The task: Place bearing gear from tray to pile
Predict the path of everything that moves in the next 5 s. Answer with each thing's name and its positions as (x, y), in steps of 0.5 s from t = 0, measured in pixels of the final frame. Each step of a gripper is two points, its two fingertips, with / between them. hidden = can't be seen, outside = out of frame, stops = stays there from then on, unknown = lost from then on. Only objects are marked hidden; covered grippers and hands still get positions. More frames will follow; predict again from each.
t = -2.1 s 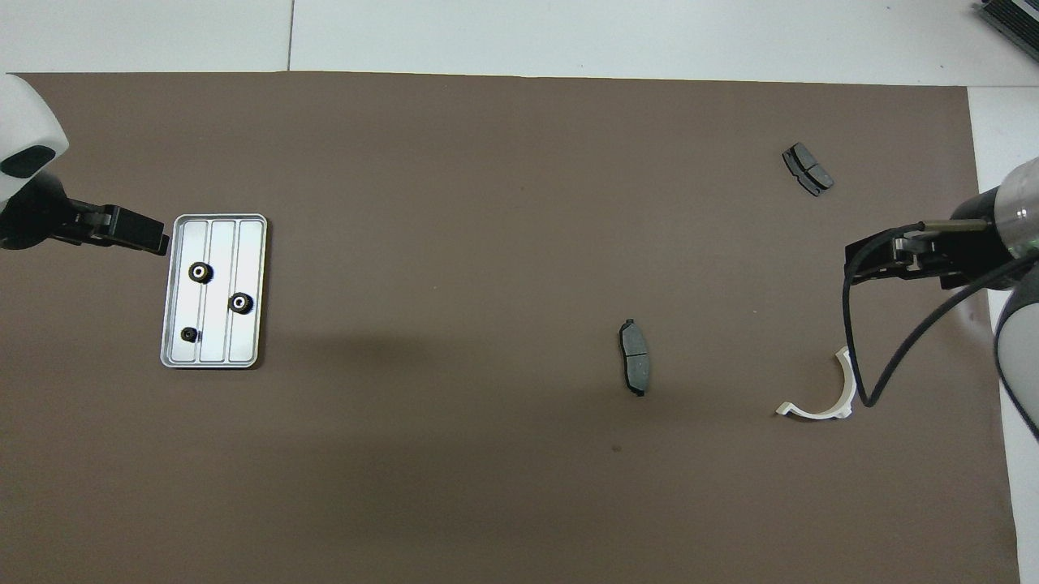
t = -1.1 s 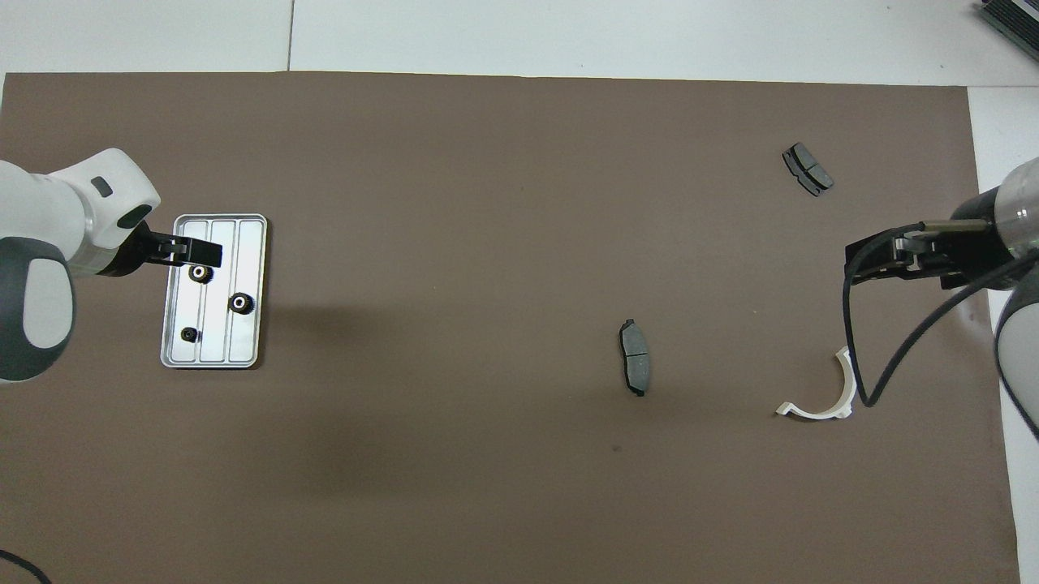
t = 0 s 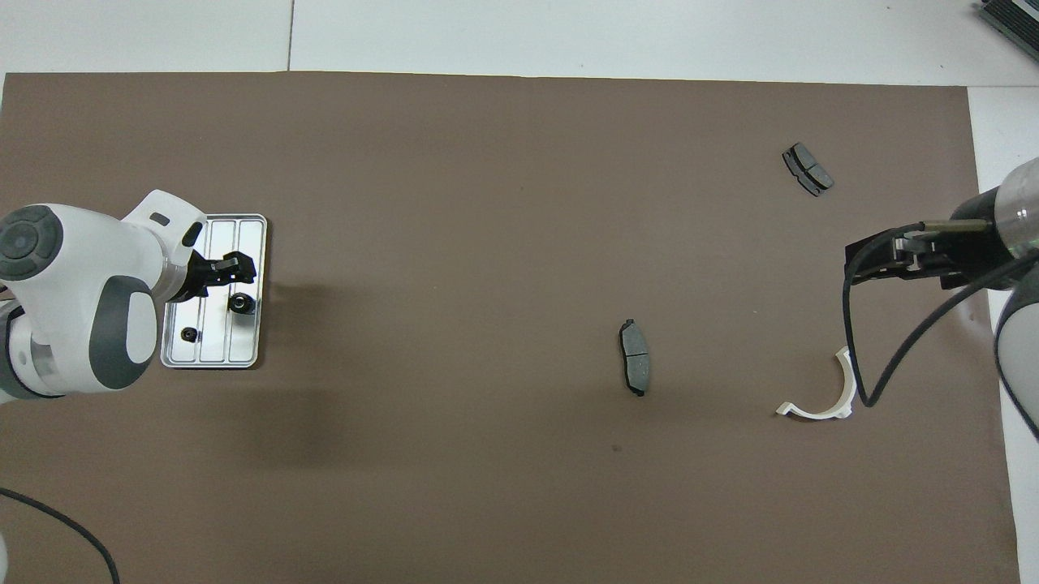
black bearing gear: (240, 302) (240, 302) (240, 302) (240, 302) (251, 260) (426, 270) hidden hidden (476, 334) stops
robot's left gripper: (246, 272)/(204, 286) (249, 278)/(215, 302) (252, 282)/(226, 309) (246, 289)/(230, 306) (253, 247)/(238, 263) (421, 263)/(401, 273) (501, 322)/(479, 323) (501, 321)/(456, 321) (394, 236)/(336, 250) (268, 232)/(209, 246) (222, 263)/(170, 268)
robot's right gripper: (941, 277)/(852, 274) (941, 277)/(852, 274) (941, 277)/(852, 274) (941, 277)/(852, 274) (941, 277)/(852, 274) (942, 277)/(853, 274) (941, 279)/(852, 276) (918, 271)/(833, 268) (821, 260)/(742, 256) (671, 262)/(604, 254) (580, 290)/(520, 282)

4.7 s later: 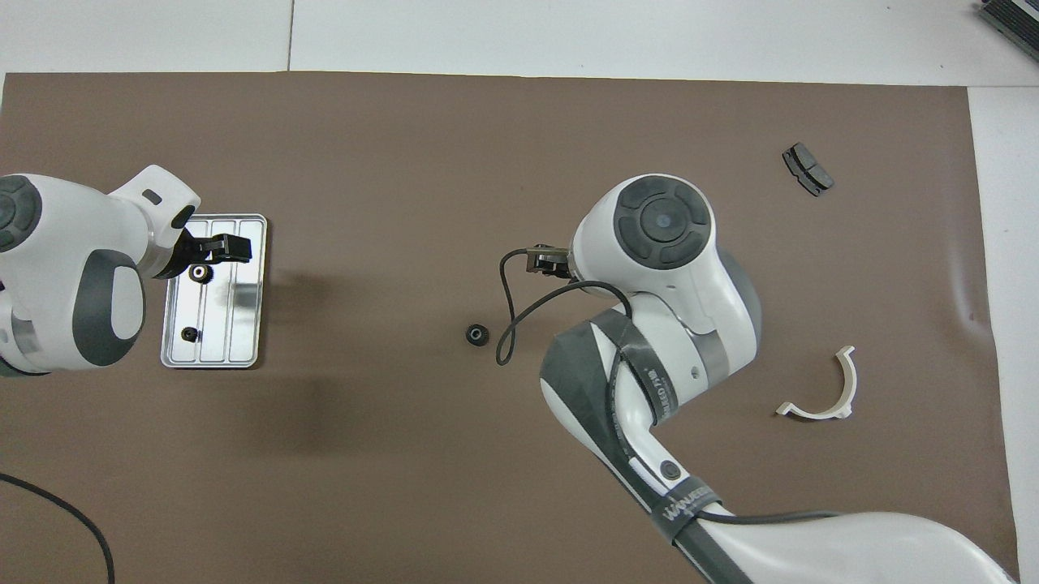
black bearing gear: (476, 334) (476, 334) hidden hidden hidden hidden hidden hidden hidden (794, 255) hidden
black bearing gear: (200, 273) (200, 273) (200, 273) (200, 273) (204, 275) (224, 256) (300, 247) hidden hidden (464, 318) (464, 318)
robot's left gripper: (242, 250)/(184, 259) (222, 268)/(180, 272) (217, 271)/(184, 275) (217, 268)/(184, 272) (212, 262)/(189, 265) (210, 249)/(189, 251) (308, 231)/(288, 236) (449, 282)/(429, 286) (484, 301)/(435, 307) (384, 235)/(331, 254) (257, 261)/(204, 267)
robot's right gripper: (618, 274)/(555, 267) (548, 303)/(491, 295) (518, 323)/(462, 318) (509, 331)/(467, 328) (498, 331)/(469, 328) (496, 326)/(476, 325) (573, 253)/(552, 250) (686, 225)/(664, 223) (768, 238)/(747, 238) (809, 249)/(785, 249) (787, 236)/(729, 236)

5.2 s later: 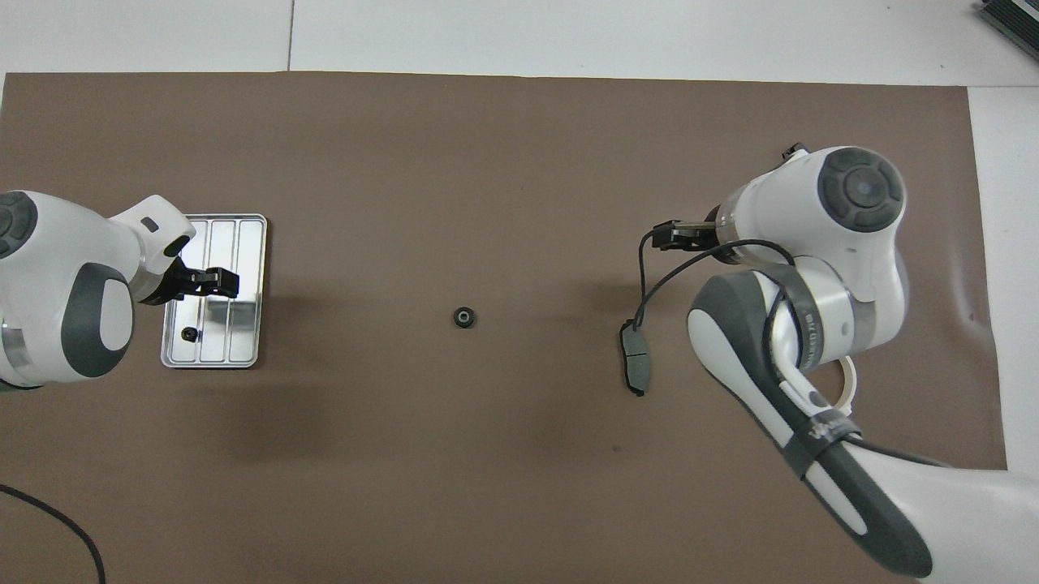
black bearing gear: (464, 318) (464, 318) (464, 318) hidden hidden hidden hidden hidden hidden (734, 328) (734, 328)
small black bearing gear: (188, 334) (188, 334) (188, 334) (188, 333) (189, 322) (207, 292) (293, 279) hidden hidden (456, 328) (456, 328)
robot's left gripper: (230, 287)/(182, 290) (216, 314)/(175, 316) (210, 327)/(175, 330) (208, 331)/(184, 333) (197, 314)/(182, 315) (205, 290)/(190, 292) (291, 276)/(276, 280) (434, 300)/(419, 304) (481, 312)/(444, 320) (401, 230)/(342, 256) (240, 210)/(175, 229)
robot's right gripper: (726, 246)/(666, 243) (610, 281)/(548, 274) (526, 299)/(467, 292) (495, 303)/(439, 299) (487, 311)/(442, 308) (477, 310)/(454, 309) (510, 279)/(489, 276) (656, 251)/(635, 249) (733, 304)/(712, 305) (760, 310)/(715, 313) (684, 291)/(624, 290)

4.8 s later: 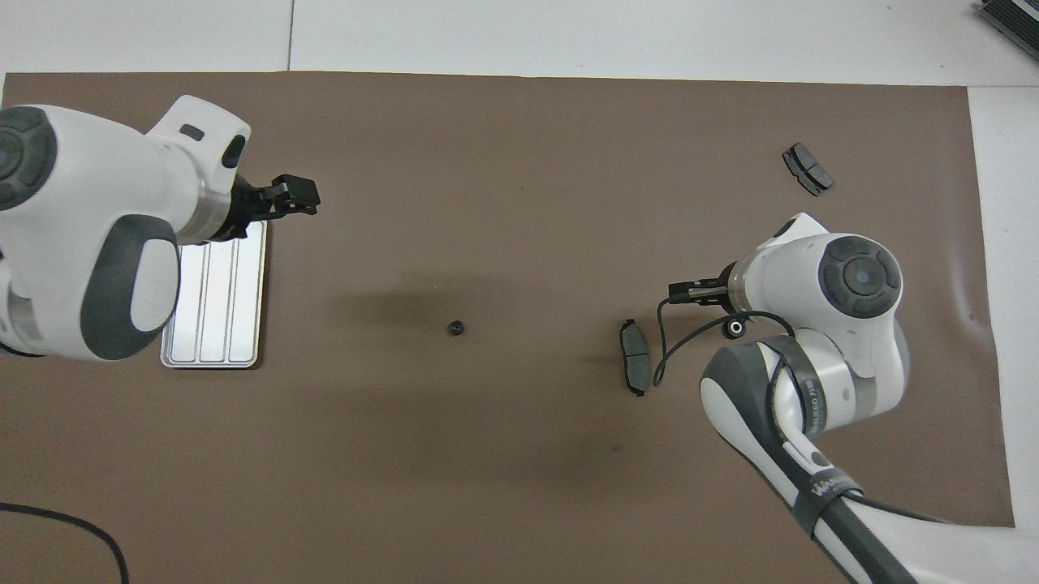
small black bearing gear: (456, 328) (456, 328) hidden hidden hidden hidden hidden hidden hidden (734, 235) (734, 235)
robot's left gripper: (297, 202)/(234, 225) (179, 220)/(104, 235) (132, 279)/(41, 290) (115, 253)/(27, 262) (130, 254)/(44, 262) (150, 267)/(66, 273) stops
robot's right gripper: (737, 289)/(678, 292) (607, 298)/(547, 295) (520, 306)/(462, 300) (492, 326)/(435, 321) (481, 330)/(442, 327) (475, 321)/(461, 320) (549, 259)/(535, 257) (678, 229)/(664, 228) (743, 235)/(726, 235) (794, 213)/(733, 212) (859, 210)/(783, 203)

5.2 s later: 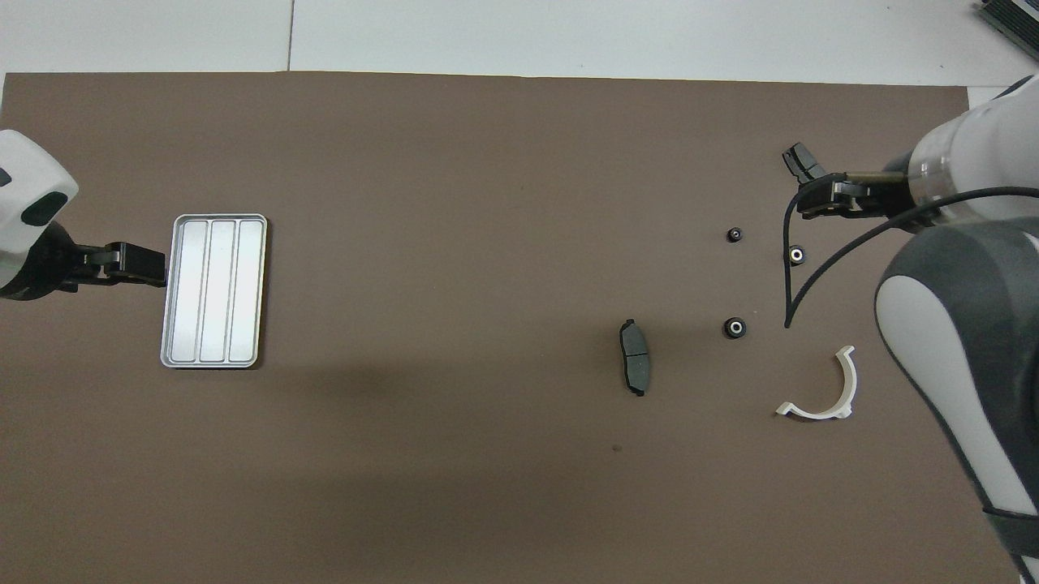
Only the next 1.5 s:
robot's right gripper: (893, 217)/(810, 210) (900, 264)/(815, 255) (915, 270)/(831, 258) (911, 280)/(826, 269)

